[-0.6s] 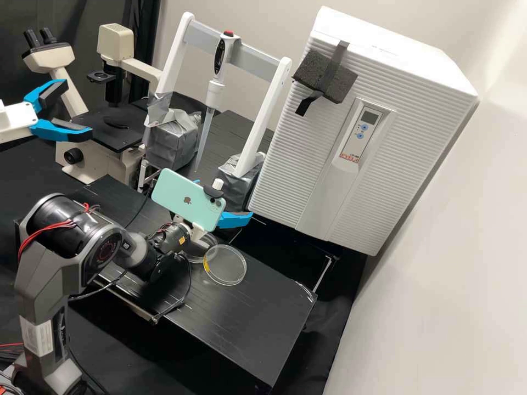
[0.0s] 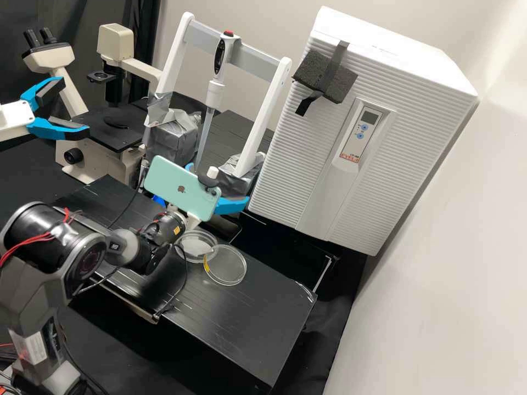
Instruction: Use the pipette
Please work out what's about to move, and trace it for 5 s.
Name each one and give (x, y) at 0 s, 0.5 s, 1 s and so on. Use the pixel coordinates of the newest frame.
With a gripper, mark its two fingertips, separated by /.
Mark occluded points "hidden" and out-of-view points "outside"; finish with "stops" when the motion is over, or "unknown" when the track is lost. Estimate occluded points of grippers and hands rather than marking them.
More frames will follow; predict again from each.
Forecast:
white electronic pipette: (214, 96) (214, 96) (214, 96) (214, 96) (214, 96) (213, 96) (212, 96) (211, 95) (211, 95) (213, 91) (210, 84)
robot's left gripper: (75, 129)/(54, 83) (77, 132)/(54, 86) (79, 135)/(56, 90) (80, 137)/(57, 92) (81, 138)/(57, 93) (81, 137)/(56, 93) (80, 135)/(56, 93) (80, 135)/(56, 93) (80, 134)/(55, 93) (80, 134)/(55, 93) (87, 150)/(65, 109)
robot's right gripper: (245, 200)/(193, 167) (235, 128)/(175, 99) (225, 93)/(207, 85) (229, 90)/(210, 82) (227, 91)/(209, 83) (227, 88)/(208, 81) (225, 90)/(206, 83) (223, 90)/(205, 82) (224, 91)/(205, 83) (227, 83)/(209, 75) (221, 80)/(202, 70)

